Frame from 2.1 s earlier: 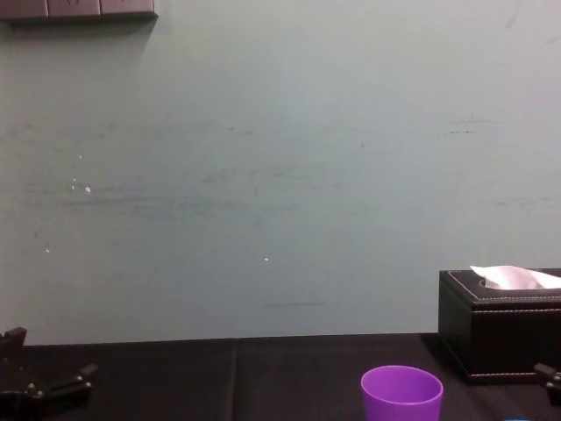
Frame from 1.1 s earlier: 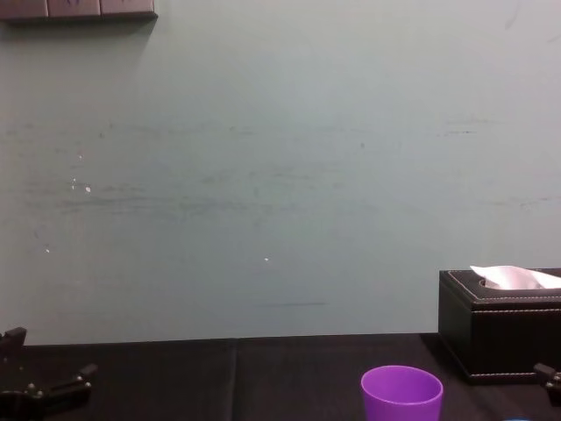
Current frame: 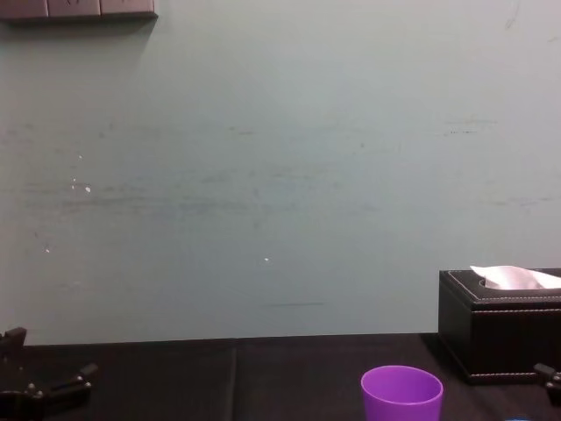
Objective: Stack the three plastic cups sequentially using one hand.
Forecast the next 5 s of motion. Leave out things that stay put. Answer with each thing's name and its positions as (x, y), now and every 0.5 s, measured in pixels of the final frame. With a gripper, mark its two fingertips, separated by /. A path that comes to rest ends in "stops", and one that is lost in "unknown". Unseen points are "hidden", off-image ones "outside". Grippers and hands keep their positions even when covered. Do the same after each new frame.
right gripper: (538, 369)/(559, 335) (558, 358)/(559, 325) outside outside outside outside outside outside outside outside outside

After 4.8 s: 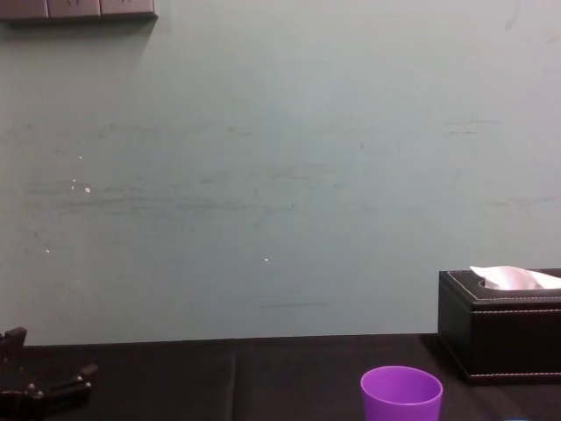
blue plastic cup: (517, 419) (515, 419) (512, 419) (520, 416) (534, 383) (506, 337) (464, 310) (425, 321) (406, 335) (401, 351) (403, 362)
right gripper: outside outside outside outside (524, 373)/(559, 342) (486, 326)/(528, 298) (437, 293)/(483, 269) (399, 306)/(441, 279) (379, 321)/(420, 293) (375, 339)/(415, 310) (376, 352)/(416, 322)

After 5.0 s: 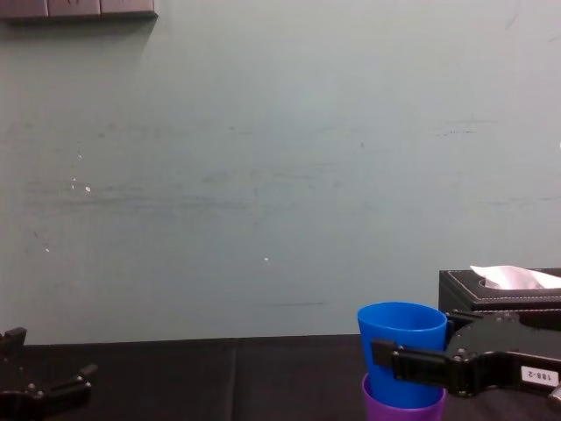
blue plastic cup: (403, 362) (401, 375) (400, 387) (398, 399) stops
right gripper: (376, 352)/(416, 322) (375, 352)/(419, 320) (373, 353)/(422, 318) (372, 353)/(425, 317) (411, 365)/(461, 322) (479, 399)/(532, 358) outside outside outside outside outside

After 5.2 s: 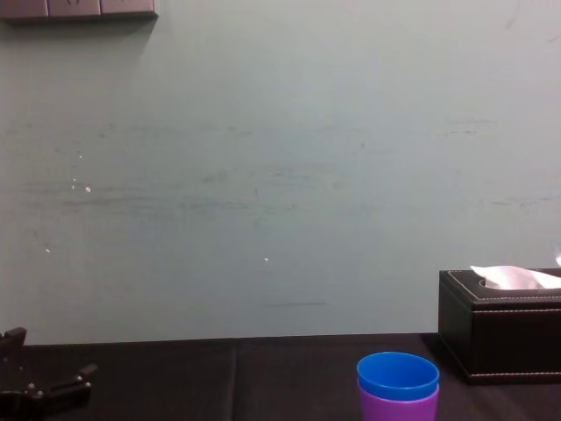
yellow-green plastic cup: hidden hidden hidden hidden (373, 417) (401, 393) (427, 327) (422, 303) (414, 316) (405, 328) (401, 339)
right gripper: outside outside outside outside (355, 419)/(390, 419) (380, 416)/(416, 366) (405, 320)/(442, 284) (400, 296)/(437, 264) (391, 308)/(428, 276) (383, 320)/(418, 289) (379, 332)/(413, 300)

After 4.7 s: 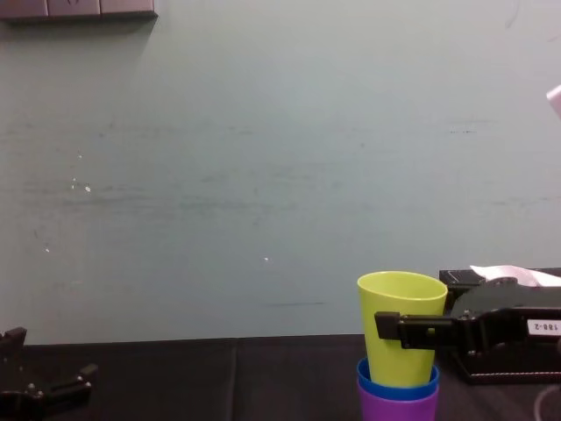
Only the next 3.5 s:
yellow-green plastic cup: (401, 333) (400, 344) (399, 370) (398, 388) stops
right gripper: (380, 325)/(414, 294) (379, 337)/(413, 305) (377, 340)/(418, 306) (375, 341)/(422, 306) (386, 335)/(434, 300) (460, 316)/(513, 287) (518, 336)/(547, 307) (558, 361)/(559, 329)

